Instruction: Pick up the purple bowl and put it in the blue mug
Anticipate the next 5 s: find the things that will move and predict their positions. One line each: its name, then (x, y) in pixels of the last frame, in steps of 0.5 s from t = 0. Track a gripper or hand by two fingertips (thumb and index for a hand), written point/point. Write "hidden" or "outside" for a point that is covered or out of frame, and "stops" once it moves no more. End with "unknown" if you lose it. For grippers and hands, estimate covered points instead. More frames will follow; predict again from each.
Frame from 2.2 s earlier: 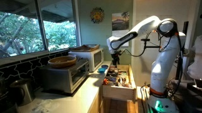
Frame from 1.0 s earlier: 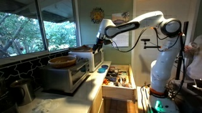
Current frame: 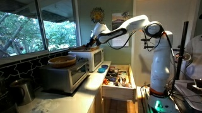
small purple bowl: (72, 56) (72, 56) (72, 56) (72, 56) (72, 56) (72, 56) (72, 56) (71, 56) (70, 53) (70, 47) (82, 47)
human hand on the left: (179, 55)/(176, 56) (191, 62)/(194, 67) (189, 61)/(190, 66) (190, 57)/(190, 61) (191, 61)/(194, 64) (189, 61)/(192, 64) (189, 61)/(192, 64) (190, 60)/(193, 63) (191, 52)/(192, 55) (193, 38)/(191, 40) (189, 47)/(187, 49)
gripper: (91, 46)/(87, 49) (90, 47)/(86, 50) (89, 47)/(87, 51) (86, 47)/(85, 52) (80, 50)/(81, 55) (78, 52)/(80, 56) (75, 54)/(77, 57) (73, 57)/(73, 57) (72, 57)/(72, 57) (72, 48)/(72, 48) (81, 43)/(81, 43)

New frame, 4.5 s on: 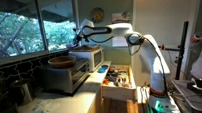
small purple bowl: (70, 47) (81, 47) (91, 49) (101, 54) (107, 58) (107, 58) (107, 59) (106, 62) (104, 64) stops
human hand on the left: (193, 38)/(191, 40) (189, 47)/(187, 48) (185, 54)/(182, 56) (179, 59)/(176, 60) (176, 61)/(173, 62) (177, 58)/(174, 60) (175, 56)/(173, 58) (172, 55)/(170, 57) (171, 54)/(169, 56) (171, 54)/(169, 56) (169, 55)/(167, 57)
gripper: (72, 48)/(72, 48) (81, 43)/(80, 43) (93, 51)/(93, 51) (98, 55)/(98, 55) (110, 59)/(110, 60) (111, 60)/(111, 60) (108, 61)/(108, 61) (107, 64)/(107, 64) (105, 66)/(105, 66) (105, 65)/(105, 65) (107, 64)/(107, 64)

